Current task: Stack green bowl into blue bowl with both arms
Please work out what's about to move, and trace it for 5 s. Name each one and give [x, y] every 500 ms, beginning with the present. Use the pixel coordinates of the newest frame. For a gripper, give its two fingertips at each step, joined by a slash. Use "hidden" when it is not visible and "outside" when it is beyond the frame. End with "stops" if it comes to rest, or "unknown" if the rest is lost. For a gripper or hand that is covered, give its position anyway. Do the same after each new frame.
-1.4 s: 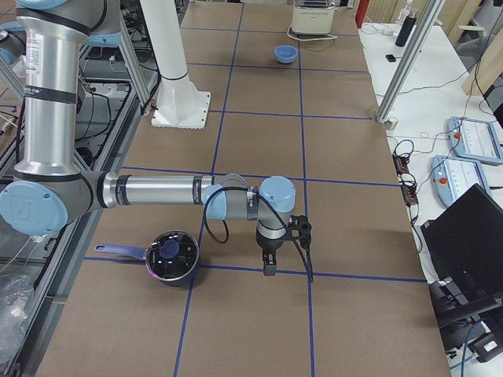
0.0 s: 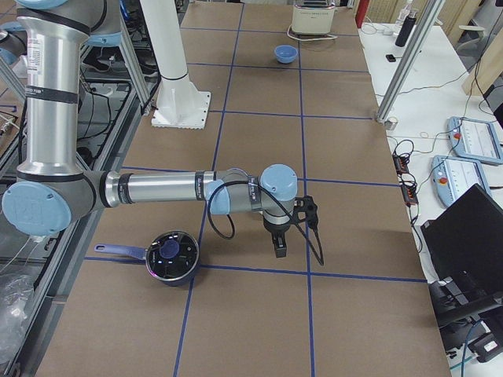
blue bowl: [285, 54] [285, 54] [285, 54] [285, 54] [285, 54] [286, 54] [288, 54] [292, 54] [281, 72] [271, 90] [271, 97]
robot's left gripper: outside outside [299, 17]/[295, 24] [292, 41]/[289, 49] [287, 54]/[284, 60] [285, 58]/[283, 61] [285, 60]/[284, 60] [289, 60]/[289, 60] [277, 77]/[276, 77] [270, 98]/[270, 98] [271, 109]/[271, 110]
robot's right gripper: [274, 226]/[278, 252] [284, 215]/[293, 240] [286, 211]/[294, 236] [284, 212]/[291, 238] stops

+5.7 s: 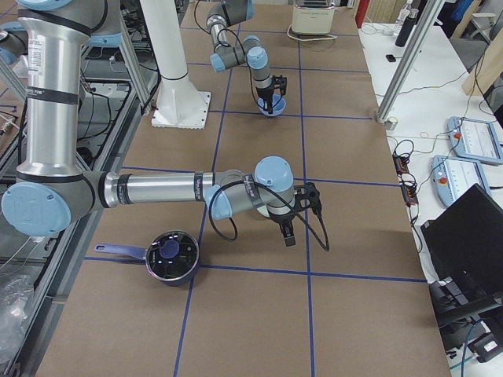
green bowl: [271, 202] [271, 202] [271, 202] [271, 202] [271, 202] [271, 202] [271, 202] [271, 202] [271, 202] [272, 200] [276, 184]
robot's left gripper: [270, 113]/[270, 114] [269, 113]/[269, 116] [270, 106]/[267, 116] [279, 62]/[274, 73] [295, 14]/[288, 23] outside outside stops
robot's right gripper: [283, 215]/[290, 240] [283, 215]/[290, 241] [284, 214]/[291, 240] [287, 205]/[292, 230] [287, 182]/[287, 205] [280, 179]/[280, 200] [280, 198]/[282, 217] [278, 210]/[279, 222] [274, 210]/[275, 220] [273, 215]/[273, 217] [278, 202]/[278, 202]

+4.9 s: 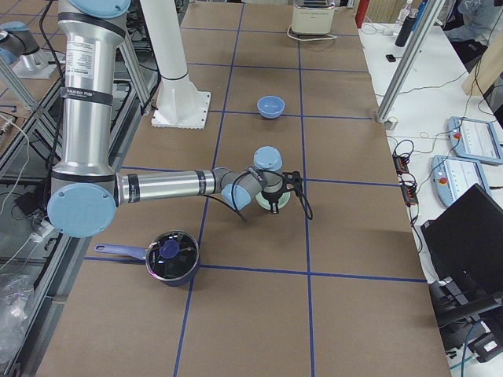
green bowl: [273, 196] [283, 152] [292, 112] [284, 104] [277, 97] [273, 98] [272, 101] stops
robot's right gripper: [275, 208]/[275, 209] [288, 170]/[288, 171] [289, 118]/[289, 119] [281, 97]/[280, 98] [272, 102]/[272, 102] [268, 107]/[267, 107] [267, 110]/[267, 110] stops

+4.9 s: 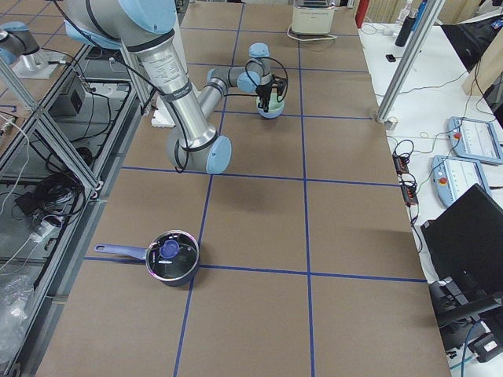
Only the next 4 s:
robot's right gripper: [266, 112]/[266, 112] [270, 106]/[267, 113] [293, 105]/[289, 119] [315, 146]/[317, 164] [299, 213]/[305, 237] [261, 255]/[261, 283] [257, 258]/[256, 287] stops

